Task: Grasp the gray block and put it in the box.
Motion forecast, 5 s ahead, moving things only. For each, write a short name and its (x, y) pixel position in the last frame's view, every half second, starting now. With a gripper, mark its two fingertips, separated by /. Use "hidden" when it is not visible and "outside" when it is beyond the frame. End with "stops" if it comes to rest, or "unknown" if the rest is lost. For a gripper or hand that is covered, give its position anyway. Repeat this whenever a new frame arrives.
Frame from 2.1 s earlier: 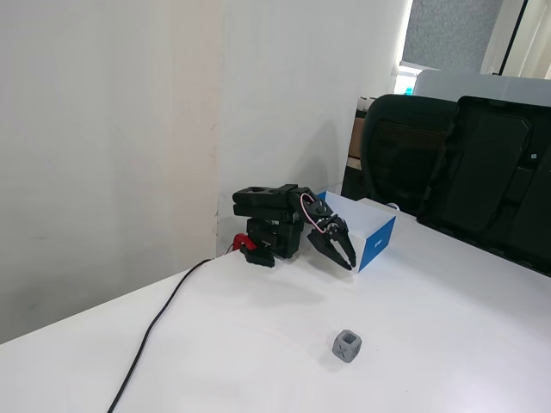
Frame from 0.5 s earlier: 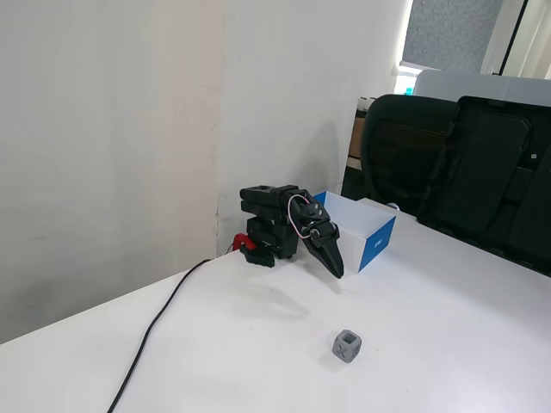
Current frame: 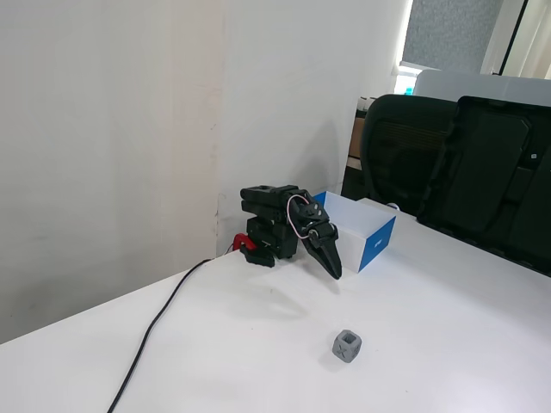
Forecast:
black gripper: (337, 279)/(341, 275) (342, 273)/(345, 269) (341, 267)/(344, 260) (322, 276)/(326, 267) (312, 286)/(318, 282) (310, 286)/(318, 282) (305, 293)/(314, 291) (306, 295)/(316, 295) (310, 289)/(322, 292) (316, 303)/(329, 310) (325, 311)/(341, 322)

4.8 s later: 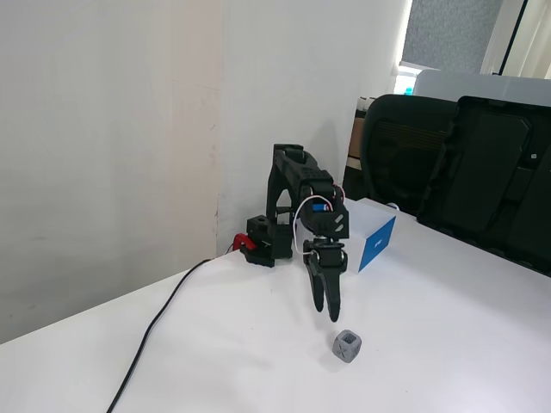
gray block: (347, 346) (347, 346) (347, 346) (347, 346) (347, 346) (347, 346) (346, 344) (343, 341) (337, 340) (333, 324) (341, 303)
black gripper: (319, 311)/(334, 321) (333, 312)/(352, 324) (345, 311)/(370, 326) (339, 313)/(362, 334) (332, 321)/(355, 343) (333, 325)/(356, 348) (332, 329)/(352, 351) (332, 329)/(347, 348) (326, 329)/(340, 348) (321, 313)/(334, 330) (328, 293)/(343, 305)

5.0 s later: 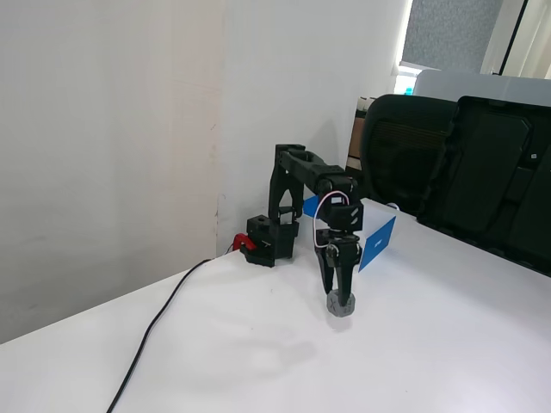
gray block: (341, 303) (365, 278) (390, 253) (394, 230) (395, 211) (380, 204) (358, 210) (336, 217) hidden hidden hidden
black gripper: (328, 293)/(343, 305) (352, 271)/(369, 279) (375, 249)/(395, 252) (382, 227)/(403, 229) (384, 209)/(404, 208) (373, 205)/(390, 202) (353, 211)/(368, 209) (333, 217)/(347, 215) (332, 221)/(359, 214) (341, 222)/(361, 219) (344, 219)/(350, 218)

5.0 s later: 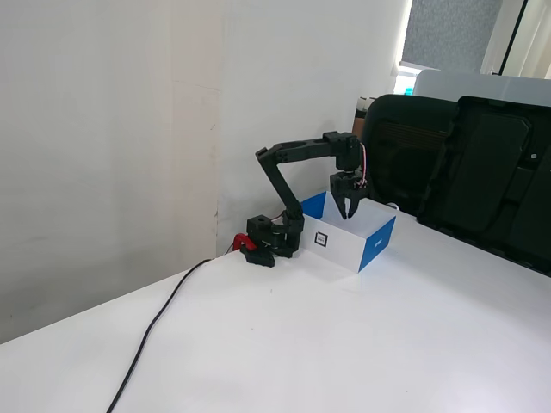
black gripper: (344, 219)/(350, 218) (341, 231)/(346, 230) (338, 243)/(343, 242) (335, 254)/(340, 253) (334, 262)/(339, 260) (334, 270)/(339, 268) (334, 275)/(338, 272) stops

